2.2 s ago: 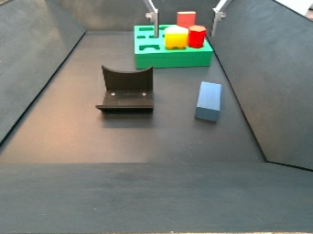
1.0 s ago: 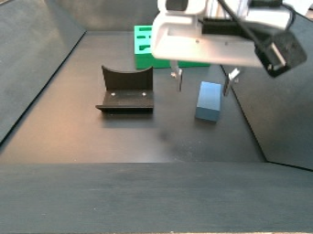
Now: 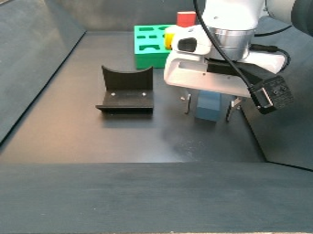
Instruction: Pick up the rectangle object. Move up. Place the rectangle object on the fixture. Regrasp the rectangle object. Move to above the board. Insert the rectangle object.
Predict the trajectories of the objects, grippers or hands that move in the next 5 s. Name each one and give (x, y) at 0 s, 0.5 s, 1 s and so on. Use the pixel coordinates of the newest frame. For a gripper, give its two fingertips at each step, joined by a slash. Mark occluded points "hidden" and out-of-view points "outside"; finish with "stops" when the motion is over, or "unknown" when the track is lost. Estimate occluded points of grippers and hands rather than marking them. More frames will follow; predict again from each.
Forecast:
blue rectangular block: (209, 101) (210, 100) (210, 99) (213, 91) (216, 76) (219, 59) (226, 37) (215, 22) (195, 17) (178, 15) (164, 15)
gripper: (189, 111)/(224, 117) (197, 110)/(213, 113) (199, 111)/(215, 114) (199, 105)/(216, 108) (202, 91)/(220, 94) (205, 73)/(224, 76) (211, 50)/(232, 54) (202, 34)/(223, 36) (182, 30)/(202, 32) (165, 29)/(185, 31) (150, 31)/(171, 32)

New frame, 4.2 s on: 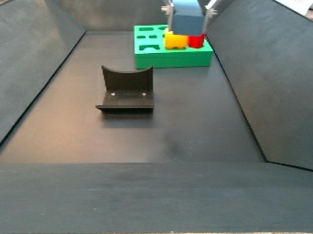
blue rectangular block: (187, 15) (172, 15) (158, 15) (143, 15) hidden hidden hidden hidden (127, 83) stops
gripper: (174, 30)/(194, 31) (158, 29)/(179, 31) (145, 31)/(165, 32) (132, 30)/(153, 30) (118, 30)/(139, 29) (118, 54)/(137, 54) (120, 80)/(136, 80) (119, 97)/(134, 96) (107, 91)/(142, 90) (103, 68)/(141, 67) (100, 38)/(141, 36)

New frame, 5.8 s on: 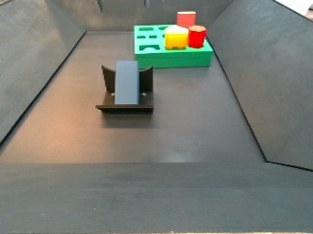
blue rectangular block: (127, 83) (127, 83) (127, 83) (127, 83) (127, 83) (127, 83) (127, 83) (127, 83) (127, 81) (128, 70) (130, 45)
gripper: (103, 9)/(143, 5) (102, 11)/(143, 6) (102, 10)/(145, 6) (102, 7)/(146, 5) (101, 6)/(146, 3) (107, 32)/(148, 29) (110, 60)/(148, 58) (111, 78)/(146, 76) (111, 79)/(146, 77) (121, 66)/(137, 65) (122, 40)/(139, 38)

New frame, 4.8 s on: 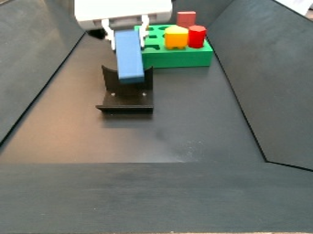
blue rectangular block: (129, 57) (131, 27) hidden hidden hidden hidden hidden hidden hidden hidden hidden
gripper: (121, 51)/(139, 49) (121, 19)/(140, 18) outside outside outside outside outside outside outside outside outside

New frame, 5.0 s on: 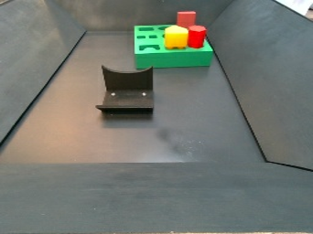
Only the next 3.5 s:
blue rectangular block: hidden (152, 0) (147, 4) (148, 8) (148, 12) (149, 15) (149, 18) (149, 21)
gripper: outside outside outside (143, 7)/(154, 7) (142, 7)/(153, 8) (139, 6)/(150, 6) (139, 9)/(150, 9) (143, 17)/(154, 17)

